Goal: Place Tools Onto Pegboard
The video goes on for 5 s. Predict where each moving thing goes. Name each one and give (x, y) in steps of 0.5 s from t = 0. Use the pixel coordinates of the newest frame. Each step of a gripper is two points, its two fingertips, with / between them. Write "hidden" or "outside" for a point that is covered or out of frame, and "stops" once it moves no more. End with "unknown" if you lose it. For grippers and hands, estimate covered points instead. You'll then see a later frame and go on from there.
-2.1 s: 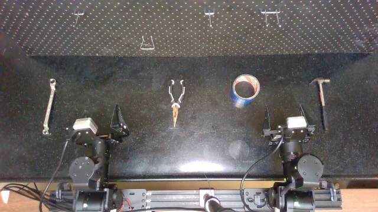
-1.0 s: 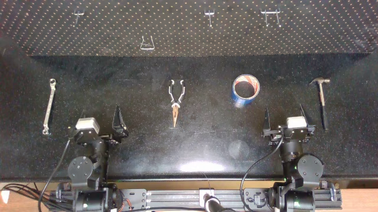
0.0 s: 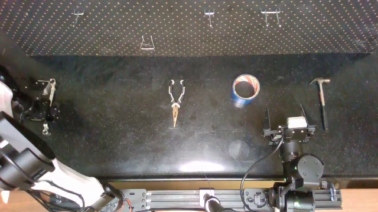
silver ring wrench: (50, 107) (50, 107) (50, 107) (50, 107) (50, 107) (51, 107) (54, 107) (50, 117) (65, 96) (76, 67) (80, 58)
left gripper: (43, 110)/(60, 108) (43, 103)/(61, 102) (43, 97)/(62, 95) (43, 97)/(64, 96) (43, 98)/(65, 97) (45, 106)/(63, 105) (52, 105)/(57, 105) (48, 117)/(53, 115) (62, 96)/(67, 94) (74, 67)/(78, 66) (78, 58)/(82, 57)

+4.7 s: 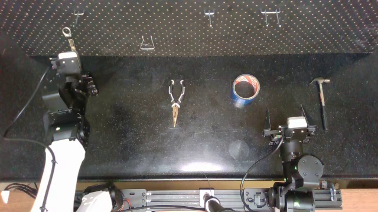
silver ring wrench: (77, 59) (82, 58) (85, 46) (89, 35) stops
needle-nose pliers: (176, 102) (176, 102) (176, 102) (176, 102) (176, 102) (176, 102) (176, 102) (176, 102) (176, 102) (176, 102) (175, 87)
left gripper: (74, 59)/(79, 58) (80, 58)/(84, 56) (76, 61)/(93, 60) (73, 65)/(102, 63) (125, 82)/(153, 79) (164, 94)/(189, 91) (165, 95)/(189, 93) (166, 94)/(190, 94) (167, 94)/(186, 94) (169, 94)/(184, 94) (168, 78)/(182, 78)

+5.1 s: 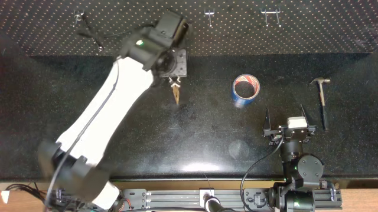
needle-nose pliers: (174, 79) hidden hidden hidden hidden hidden (145, 43) stops
left gripper: (167, 70)/(181, 69) (112, 37)/(127, 35) (131, 32)/(145, 31) (133, 31)/(146, 29) (134, 32)/(148, 30) (133, 35)/(151, 32) (103, 56)/(131, 57) (86, 104)/(120, 102) (92, 109)/(127, 109) (99, 107)/(133, 109) (101, 107)/(134, 108)
right gripper: (267, 107)/(301, 104) (267, 107)/(301, 104) (267, 107)/(301, 104) (267, 107)/(301, 104) (267, 107)/(301, 104) (267, 107)/(301, 104) (267, 107)/(301, 104) (267, 107)/(301, 104) (267, 107)/(301, 104) (268, 103)/(300, 98) (235, 91)/(264, 91)

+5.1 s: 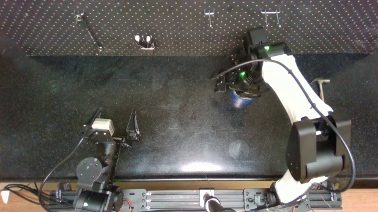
blue tape roll: (245, 90) hidden hidden (210, 36) (208, 23) (205, 15) (205, 16) (206, 24) stops
right gripper: (227, 88)/(255, 90) (233, 77)/(255, 79) (239, 66)/(256, 68) (207, 45)/(231, 43) (193, 24)/(221, 21) (189, 14)/(218, 12) (188, 14)/(218, 13) (188, 23)/(221, 18) (208, 45)/(238, 33) (283, 91)/(305, 89) (316, 106)/(328, 107)

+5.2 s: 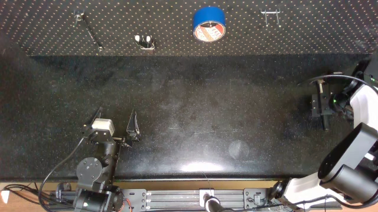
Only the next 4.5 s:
small claw hammer: (322, 102) (321, 98) (320, 94) (302, 72) (281, 45) (274, 29) (270, 28) stops
right gripper: (318, 104)/(326, 104) (317, 101)/(325, 101) (317, 98)/(323, 98) (299, 76)/(305, 76) (277, 50)/(283, 50) (271, 35)/(276, 36) (270, 56)/(292, 52) (267, 87)/(298, 80) (262, 107)/(293, 100) (258, 109)/(289, 102)

